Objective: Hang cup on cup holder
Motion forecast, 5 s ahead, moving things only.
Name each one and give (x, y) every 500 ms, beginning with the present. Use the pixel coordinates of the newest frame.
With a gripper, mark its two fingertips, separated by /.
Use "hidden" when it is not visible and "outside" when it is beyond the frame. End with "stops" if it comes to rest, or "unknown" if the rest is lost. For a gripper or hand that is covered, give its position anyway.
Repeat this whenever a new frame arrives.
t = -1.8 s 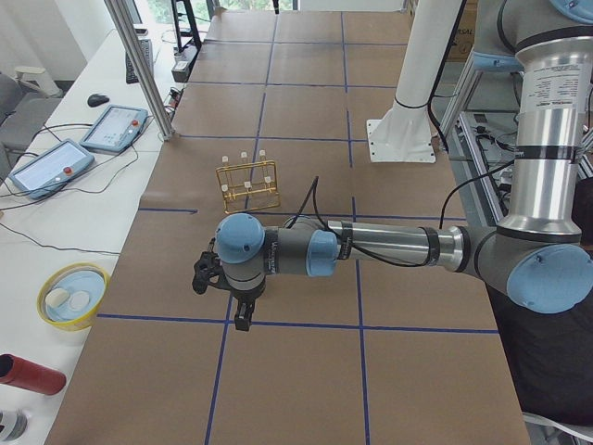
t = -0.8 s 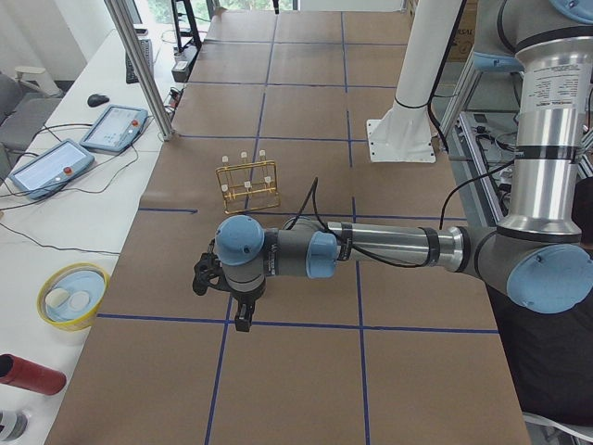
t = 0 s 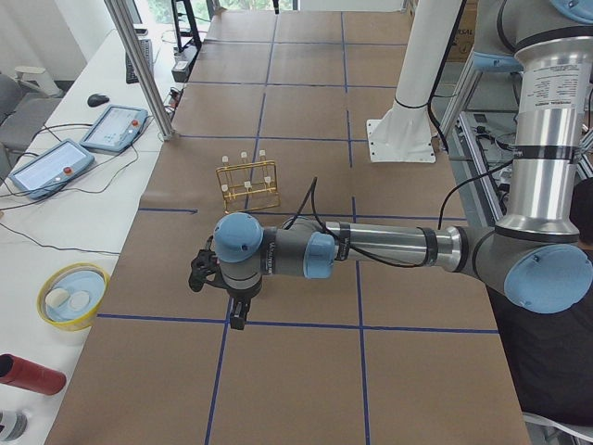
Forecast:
robot's left gripper: (242, 321)/(251, 287) (235, 314)/(245, 280) (222, 317)/(234, 283) (214, 294)/(225, 264) (212, 258)/(221, 232) (222, 240)/(231, 216) (239, 239)/(245, 215) (247, 250)/(250, 225) (250, 263)/(253, 238) (250, 267)/(253, 242) (250, 270)/(253, 246)

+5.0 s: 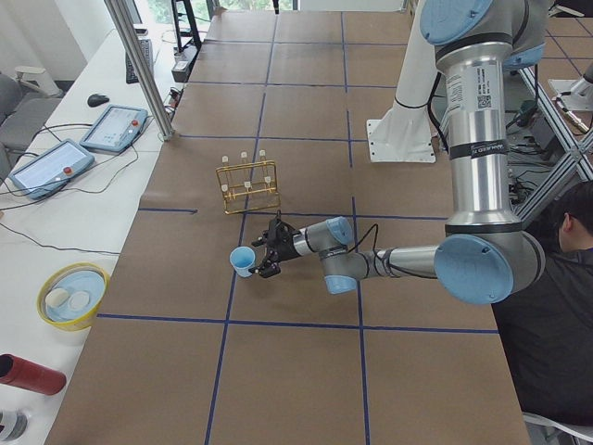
light blue cup: (243, 261) (243, 261) (243, 261) (243, 261) (242, 261) (239, 261) (238, 261) (236, 254) (234, 242) (233, 229) (233, 214)
robot's left gripper: (249, 270)/(253, 246) (250, 272)/(254, 249) (254, 274)/(257, 251) (248, 274)/(251, 251) (240, 276)/(243, 253) (237, 278)/(240, 255) (236, 278)/(238, 257) (236, 278)/(239, 258) (235, 274)/(238, 257) (229, 245)/(235, 230) (230, 221)/(239, 209)

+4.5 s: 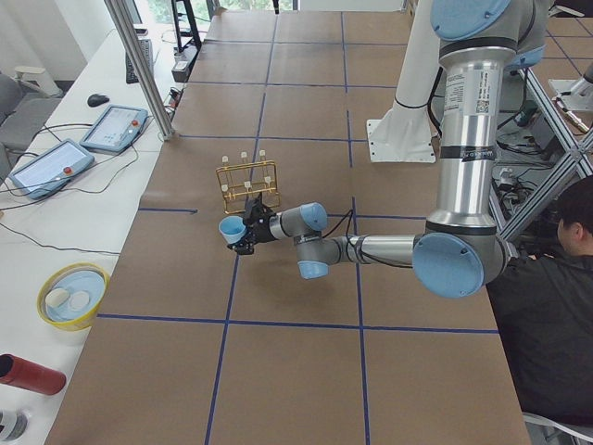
light blue cup: (233, 230) (233, 214) (233, 199) (235, 185) (247, 180) (259, 174) (267, 175) (272, 178) stops
robot's left gripper: (229, 247)/(235, 231) (230, 221)/(239, 210) (226, 203)/(238, 200) (219, 192)/(230, 200) (229, 178)/(235, 195) (247, 165)/(248, 187) (260, 162)/(260, 184) (265, 164)/(263, 186) (266, 174)/(264, 194) (265, 169)/(264, 190) (263, 169)/(263, 189)

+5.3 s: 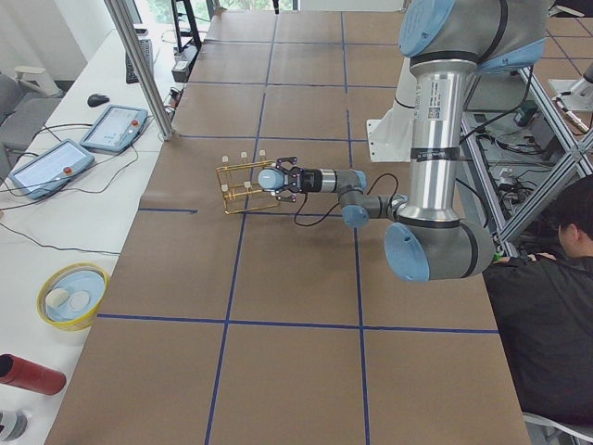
robot's left gripper: (262, 169)/(262, 189) (260, 172)/(260, 192) (259, 171)/(259, 190) (258, 170)/(259, 189) (260, 168)/(260, 192) (259, 166)/(259, 192) (262, 170)/(261, 198) (264, 183)/(266, 201) (265, 191)/(272, 190) (269, 198)/(276, 180) (274, 205)/(277, 179)

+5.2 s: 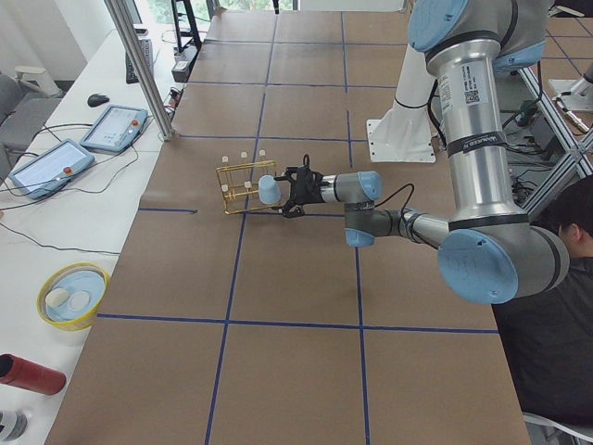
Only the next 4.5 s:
robot's left gripper: (272, 208)/(275, 181) (284, 230)/(284, 203) (286, 243)/(288, 216) (280, 254)/(285, 228) (237, 275)/(249, 248) (236, 301)/(249, 271) (251, 323)/(262, 291) (254, 331)/(264, 297) (255, 327)/(265, 294) (252, 323)/(263, 290)

